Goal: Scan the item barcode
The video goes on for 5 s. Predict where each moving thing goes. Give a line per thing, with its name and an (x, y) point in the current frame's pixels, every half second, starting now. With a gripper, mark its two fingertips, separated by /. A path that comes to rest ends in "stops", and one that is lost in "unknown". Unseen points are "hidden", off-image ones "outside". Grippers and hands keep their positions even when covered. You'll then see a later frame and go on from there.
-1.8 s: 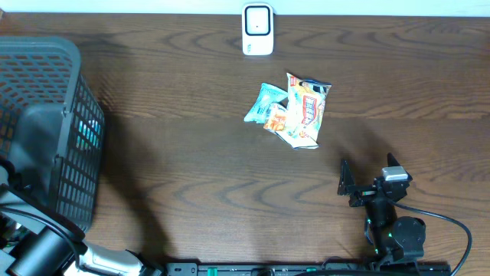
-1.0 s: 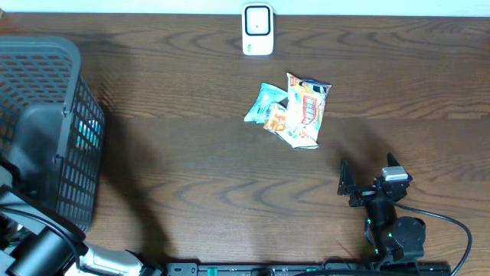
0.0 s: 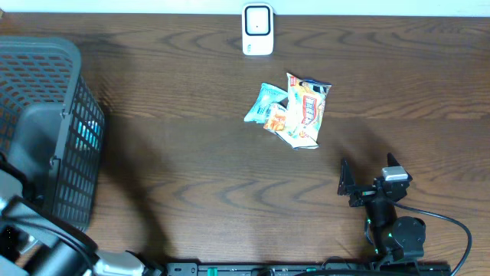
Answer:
robot's left gripper: (15, 232)/(19, 209) outside (37, 82)/(44, 61) (168, 66)/(186, 56) (224, 101)/(244, 98) (218, 111)/(245, 108) (202, 85)/(239, 80) (158, 143)/(199, 136) (156, 151)/(197, 145) stops

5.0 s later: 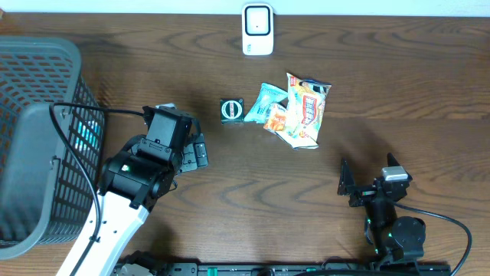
large white and yellow snack bag: (304, 112) (304, 112) (304, 112) (304, 112) (304, 112) (304, 112) (304, 112) (304, 112) (304, 112) (310, 113) (333, 110)
robot's right gripper: (343, 159)/(385, 154) (343, 159)/(385, 154) (343, 159)/(385, 154) (343, 159)/(384, 154) (345, 159)/(381, 143) (402, 156)/(445, 135) (327, 64)/(368, 53) (302, 100)/(331, 93) (301, 108)/(330, 111) (306, 117)/(310, 117) (340, 98)/(340, 98)

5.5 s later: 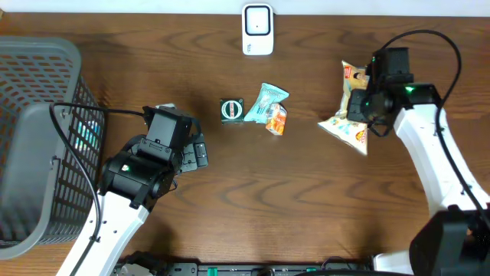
large white and yellow snack bag: (355, 107) (354, 120) (354, 120) (355, 122) (357, 131) (358, 131) (356, 129) (351, 125) (346, 121) (331, 107) (333, 107)
robot's right gripper: (355, 110)/(359, 111) (333, 114)/(357, 118) (328, 113)/(360, 121) (320, 121)/(353, 127) (338, 141)/(363, 144) (334, 117)/(370, 119) (325, 122)/(361, 121) (345, 137)/(354, 136) (338, 130)/(338, 130) (313, 109)/(313, 109) (334, 106)/(334, 106)

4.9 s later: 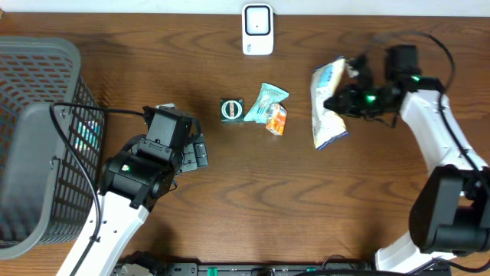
large white and yellow snack bag: (328, 103) (355, 124) (355, 125) (356, 126) (364, 129) (375, 132) (373, 135) stops
robot's right gripper: (328, 104)/(328, 104) (360, 116)/(367, 123) (382, 109)/(382, 109) (354, 109)/(354, 109) (365, 136)/(365, 136) (385, 110)/(385, 110) (378, 135)/(379, 135) (377, 139)/(377, 139) (398, 111)/(401, 112) (391, 123)/(394, 125) (391, 122)/(396, 124)

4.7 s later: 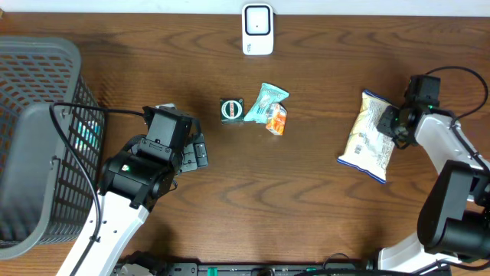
large white and yellow snack bag: (372, 136) (372, 137) (372, 138) (371, 136) (371, 136) (368, 136) (351, 135) (328, 141) (324, 139) (320, 136) (318, 134)
robot's right gripper: (390, 127)/(392, 128) (387, 126)/(387, 126) (372, 150)/(376, 153) (361, 117)/(365, 120) (395, 129)/(400, 133) (407, 140)/(408, 141) (364, 122)/(365, 123) (346, 122)/(347, 122) (377, 153)/(377, 153) (360, 159)/(362, 160) (343, 107)/(346, 109)

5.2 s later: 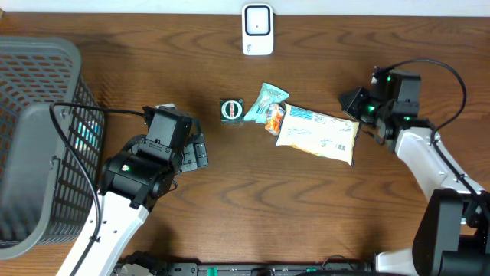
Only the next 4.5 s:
large white and yellow snack bag: (318, 133) (318, 134) (317, 134) (316, 131) (316, 128) (316, 123) (317, 118) (318, 114) stops
robot's right gripper: (340, 97)/(341, 98) (343, 153)/(343, 153) (347, 162)/(347, 162) (345, 121)/(348, 123) (348, 130)/(348, 130) (342, 160)/(342, 160) (340, 144)/(341, 144) (339, 103)/(342, 105) (357, 126)/(357, 127) (347, 129)/(347, 130)

